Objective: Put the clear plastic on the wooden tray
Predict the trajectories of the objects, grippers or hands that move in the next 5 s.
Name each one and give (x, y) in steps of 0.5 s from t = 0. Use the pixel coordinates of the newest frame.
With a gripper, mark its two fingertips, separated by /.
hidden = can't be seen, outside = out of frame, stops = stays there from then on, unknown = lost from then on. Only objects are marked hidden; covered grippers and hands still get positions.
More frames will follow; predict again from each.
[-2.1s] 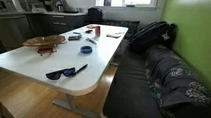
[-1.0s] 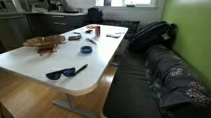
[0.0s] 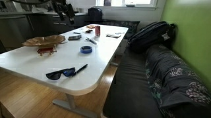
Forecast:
gripper: (72, 25)/(63, 21) (70, 24)/(59, 20) (73, 36)/(61, 33) (75, 37)/(63, 33) (77, 35)/(66, 33) (84, 36)/(75, 38) (88, 33)/(80, 36) (93, 32)/(86, 37) (96, 36)/(89, 41) (99, 36)/(92, 40) (97, 39)/(93, 40)

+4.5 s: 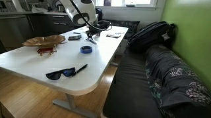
clear plastic wrapper: (91, 41) (91, 41) (91, 41) (91, 41) (91, 41) (91, 41) (91, 41) (91, 41) (91, 40) (89, 35) (83, 22)
gripper: (99, 36)/(92, 40) (97, 39)/(93, 40) (95, 40)/(91, 41) (93, 41)/(93, 41) (92, 39)/(89, 40) (94, 37)/(87, 40) (97, 38)/(89, 41) (97, 41)/(92, 43) (95, 42)/(94, 42) (91, 36)/(91, 36) (87, 20)/(87, 20)

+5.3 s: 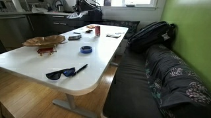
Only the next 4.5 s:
clear plastic wrapper: (77, 15) (68, 12) (54, 13) (48, 15) (42, 26) (44, 34) (49, 36) (51, 35) (51, 39) (52, 41)
gripper: (78, 15)/(78, 15) (72, 12)/(72, 12) (60, 13)/(60, 13) (50, 13)/(50, 13) (46, 19)/(45, 19) (46, 35)/(46, 35) (54, 35)/(54, 35) (55, 33)/(55, 33) (54, 34)/(52, 34) (55, 31)/(51, 33)

